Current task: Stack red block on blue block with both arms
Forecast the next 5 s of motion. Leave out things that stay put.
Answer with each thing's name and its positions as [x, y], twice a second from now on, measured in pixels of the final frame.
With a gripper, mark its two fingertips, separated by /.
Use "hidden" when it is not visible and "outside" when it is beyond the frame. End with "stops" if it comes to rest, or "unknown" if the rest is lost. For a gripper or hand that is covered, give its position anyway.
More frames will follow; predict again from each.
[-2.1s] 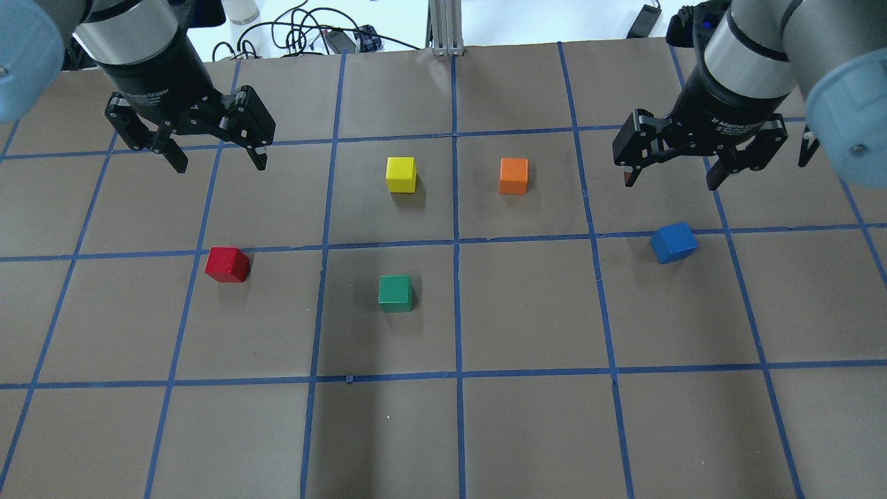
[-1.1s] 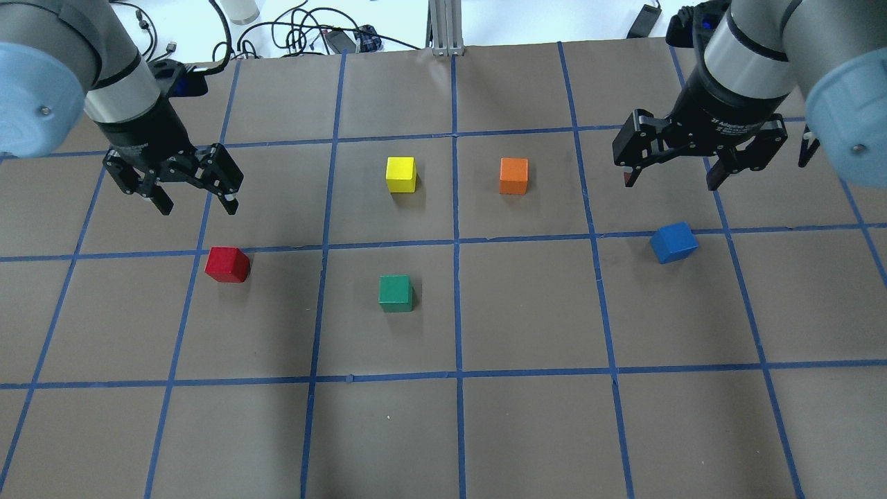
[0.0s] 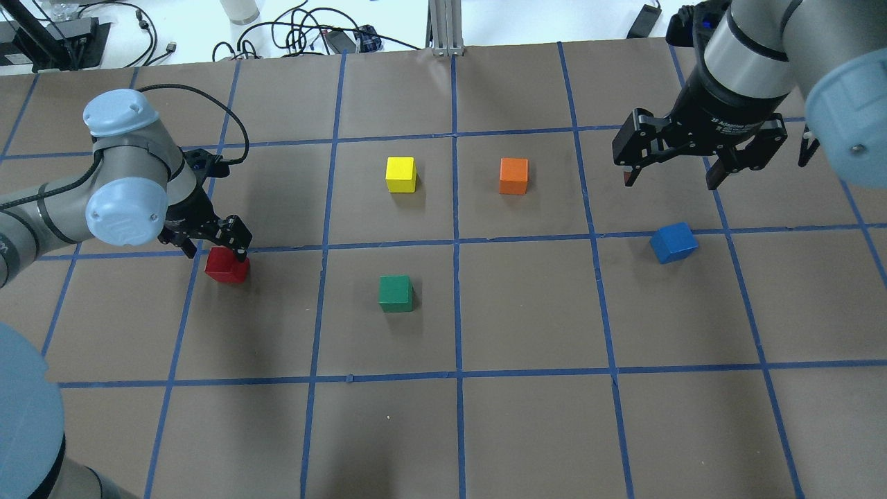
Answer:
red block: [227, 265] [224, 264] [248, 242] [369, 209] [438, 226] [453, 229] stops
robot's left gripper: [195, 254]/[241, 257] [210, 262]/[244, 264] [239, 238]/[267, 238] [355, 209]/[385, 206] [429, 226]/[457, 222] [435, 225]/[468, 222] [374, 178]/[425, 176] [231, 141]/[289, 142] [186, 141]/[253, 143] [191, 162]/[260, 166] [199, 160]/[266, 163]

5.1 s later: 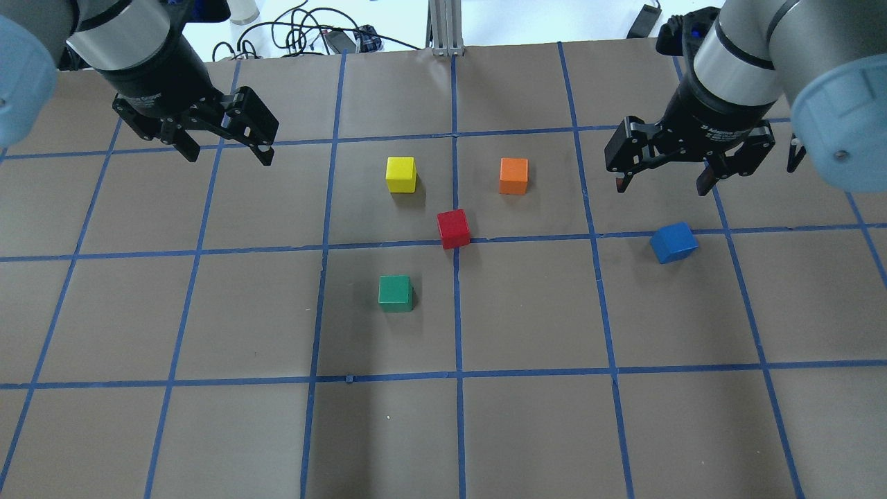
red block: [453, 229] [453, 229] [453, 229] [453, 229] [453, 229] [453, 229] [457, 227] [461, 225] [467, 223] [546, 195] [623, 172]
robot's right gripper: [622, 186]/[696, 189] [599, 197]/[667, 200] [537, 186]/[598, 186] [479, 204]/[535, 202] [446, 218]/[498, 213] [435, 226]/[483, 220] [431, 223]/[478, 218] [442, 231]/[478, 226] [452, 224]/[481, 221] [510, 184]/[542, 184] [606, 176]/[641, 176]

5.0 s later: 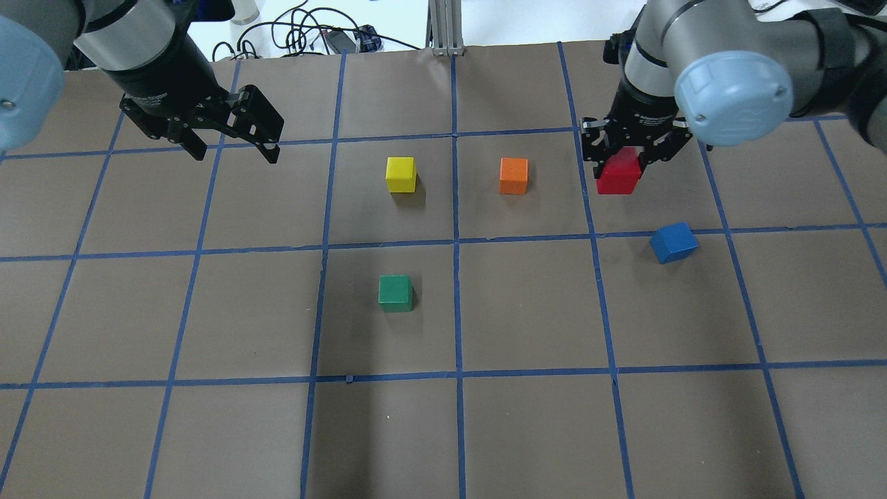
red block: [618, 171] [671, 192] [703, 208] [696, 211] [690, 214] [690, 216] [691, 222] stops
robot's right gripper: [598, 174]/[634, 174] [674, 204]/[709, 200] [687, 209]/[719, 203] [682, 213]/[713, 205] [674, 217]/[704, 209] [673, 219]/[702, 212] [676, 220]/[706, 214] [673, 229]/[702, 222] [672, 227]/[707, 219] [671, 221]/[722, 210] [698, 188]/[758, 180]

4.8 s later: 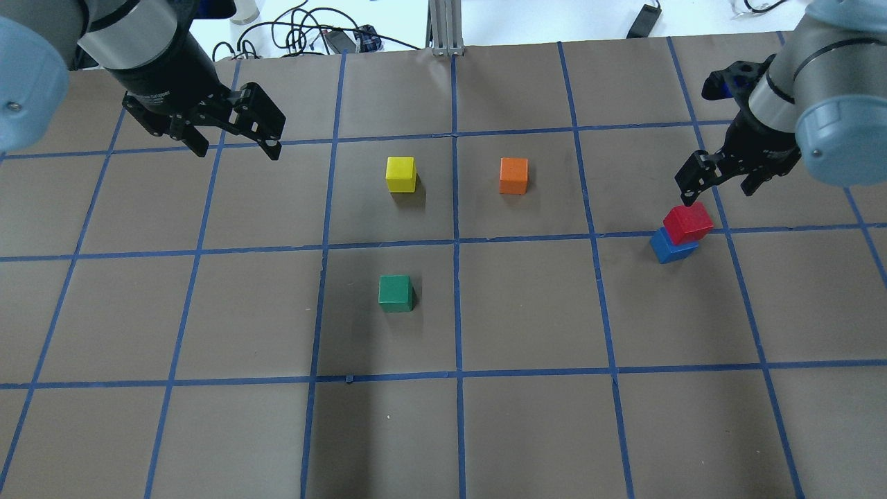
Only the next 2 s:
robot's left gripper: [209, 152]/[275, 154] [209, 152]/[275, 154] [204, 147]/[272, 149] [199, 146]/[268, 148] [190, 147]/[259, 152]
robot's right gripper: [686, 202]/[741, 192] [692, 172]/[758, 168] [639, 177]/[709, 173] [631, 182]/[705, 182] [625, 184]/[699, 185]

